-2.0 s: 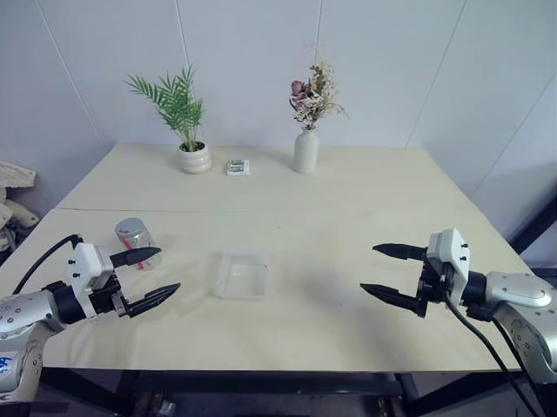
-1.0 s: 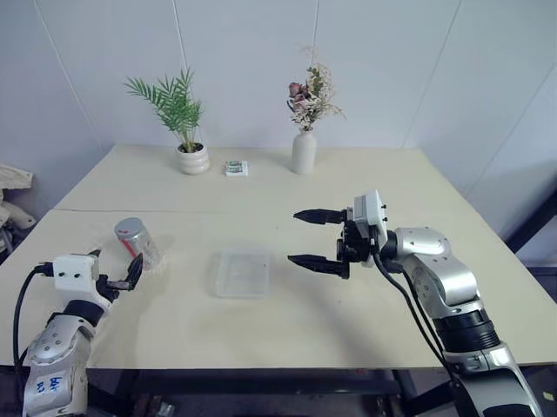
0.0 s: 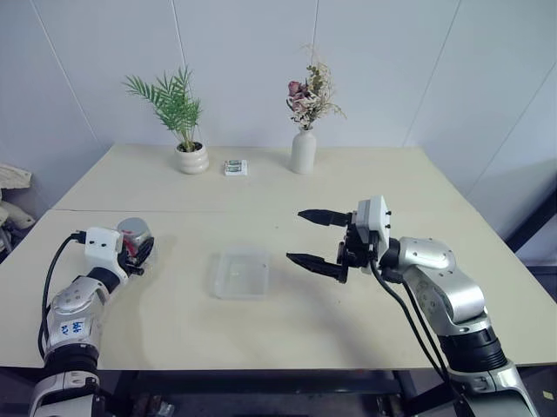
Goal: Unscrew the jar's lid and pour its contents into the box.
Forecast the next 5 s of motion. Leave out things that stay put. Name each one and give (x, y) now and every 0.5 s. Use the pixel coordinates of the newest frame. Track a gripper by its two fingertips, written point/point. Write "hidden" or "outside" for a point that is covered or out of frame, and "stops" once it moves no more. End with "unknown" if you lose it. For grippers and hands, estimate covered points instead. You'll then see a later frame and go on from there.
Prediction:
silver can-shaped jar: (138, 246) (192, 236) (224, 240) (234, 247) (245, 254) (248, 255) (249, 256) (250, 257) (254, 261) (260, 280) (264, 287)
grey lid with red arrow: (132, 228) (187, 218) (219, 221) (230, 227) (241, 233) (244, 234) (246, 235) (246, 235) (250, 240) (260, 257) (265, 263)
left gripper: (123, 232)/(154, 237) (184, 224)/(209, 231) (220, 228)/(242, 238) (233, 235)/(252, 245) (245, 241)/(263, 252) (248, 242)/(265, 254) (249, 243)/(266, 255) (249, 244)/(266, 256) (254, 248)/(270, 260) (264, 261)/(275, 289) (268, 266)/(279, 299)
right gripper: (298, 214)/(285, 255) (277, 205)/(262, 242) (257, 204)/(241, 235) (250, 209)/(236, 232) (243, 214)/(231, 230) (240, 215)/(223, 238) (240, 216)/(218, 245) (241, 218)/(218, 245) (242, 225)/(222, 248) (241, 246)/(244, 275) (242, 253)/(253, 286)

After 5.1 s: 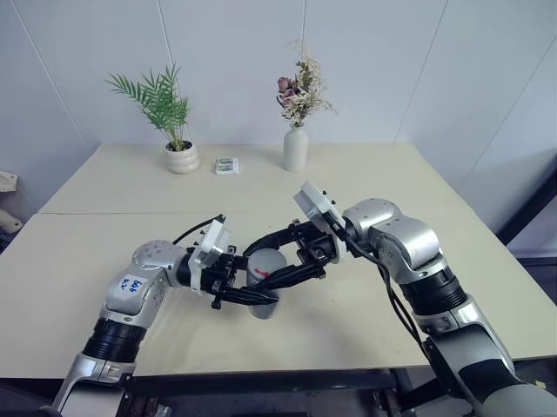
silver can-shaped jar: (265, 288) (255, 279) (254, 273) (254, 271) stops
grey lid with red arrow: (266, 263) (254, 255) (252, 249) (252, 247) stops
left gripper: (268, 267)/(279, 300) (259, 258)/(271, 288) (259, 255)/(271, 280) (258, 252)/(271, 277) stops
right gripper: (243, 254)/(254, 287) (244, 237)/(238, 281) (231, 229)/(226, 275) (237, 225)/(234, 265) (249, 221)/(244, 257) (312, 210)/(302, 237) (268, 209)/(260, 242) (250, 217)/(240, 251) (243, 220)/(231, 255) (255, 220)/(244, 254) (274, 218)/(265, 249)

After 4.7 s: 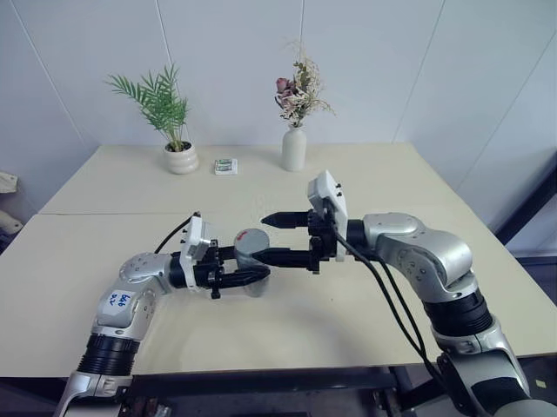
silver can-shaped jar: (253, 266) (254, 268) (254, 268) (254, 268) (254, 268) (254, 268) (244, 266) (227, 252) (219, 242) (212, 239) (193, 236)
grey lid with red arrow: (252, 242) (252, 246) (252, 246) (252, 245) (253, 245) (249, 223) (306, 201) (365, 231) (367, 261) stops
left gripper: (257, 248)/(271, 271) (259, 251)/(272, 275) (259, 251)/(272, 275) (259, 251)/(272, 275) (259, 251)/(272, 275) (258, 251)/(271, 276) (249, 251)/(261, 274) (229, 238)/(245, 258) (220, 229)/(238, 247) (213, 226)/(232, 244) (195, 223)/(211, 240)
right gripper: (260, 221)/(251, 255) (283, 216)/(275, 246) (269, 220)/(260, 252) (255, 224)/(246, 258) (243, 228)/(234, 261) (235, 214)/(230, 233) (297, 191)/(287, 207) (362, 220)/(347, 231) (370, 247)/(350, 257) (355, 216)/(338, 241) (334, 213)/(328, 251)

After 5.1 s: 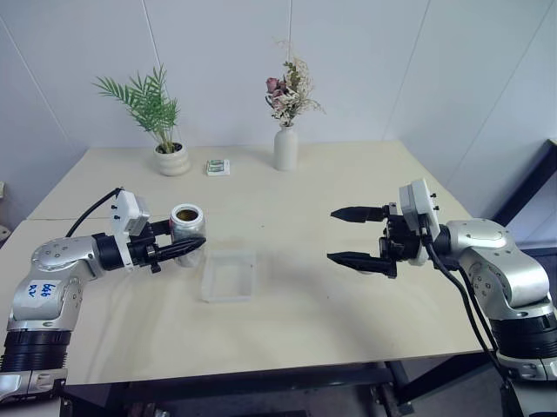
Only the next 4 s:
silver can-shaped jar: (188, 235) (199, 200) (225, 193) (238, 228) (201, 214) (121, 219) (102, 241) (105, 247) (105, 247)
left gripper: (191, 222)/(206, 239) (202, 196)/(218, 195) (229, 185)/(245, 194) (243, 222)/(255, 229) (200, 215)/(216, 204) (105, 213)/(135, 209) (85, 232)/(116, 230) (86, 238)/(126, 239) (68, 250)/(111, 262)
right gripper: (330, 215)/(326, 255) (326, 214)/(320, 252) (319, 203)/(310, 237) (316, 197)/(305, 230) (317, 198)/(306, 231) (307, 200)/(297, 234) (297, 201)/(287, 237) (294, 201)/(284, 238) (300, 209)/(292, 246)

